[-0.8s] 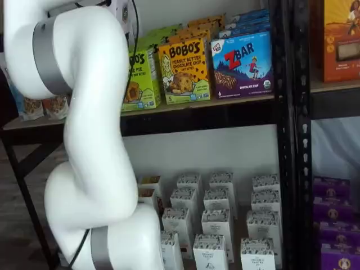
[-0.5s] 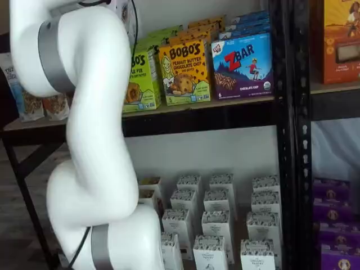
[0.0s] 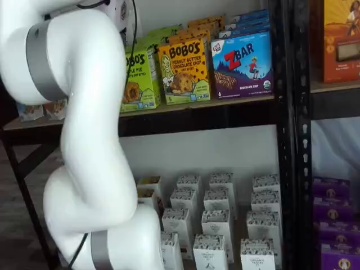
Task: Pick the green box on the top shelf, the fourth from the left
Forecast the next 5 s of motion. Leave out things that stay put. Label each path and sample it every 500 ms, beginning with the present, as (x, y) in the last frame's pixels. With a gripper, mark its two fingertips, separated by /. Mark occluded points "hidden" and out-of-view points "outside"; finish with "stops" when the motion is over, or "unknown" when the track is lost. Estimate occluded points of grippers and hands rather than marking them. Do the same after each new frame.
white gripper with black fingers: (116, 63)/(118, 59) (120, 68)/(122, 63) (125, 67)/(126, 62) (129, 67)/(130, 61) (133, 66)/(134, 61) (134, 73)/(136, 66) (134, 75)/(136, 69) (134, 78)/(136, 71) (134, 77)/(136, 71) stops

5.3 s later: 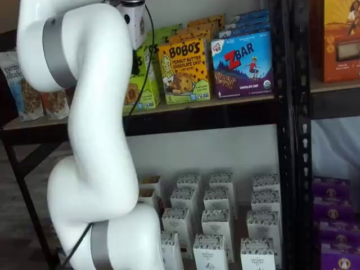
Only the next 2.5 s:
white gripper with black fingers: (135, 74)/(137, 71) (133, 73)/(135, 70) (131, 72)/(133, 69) (128, 70)/(130, 67) (128, 70)/(130, 67) (132, 72)/(134, 69)

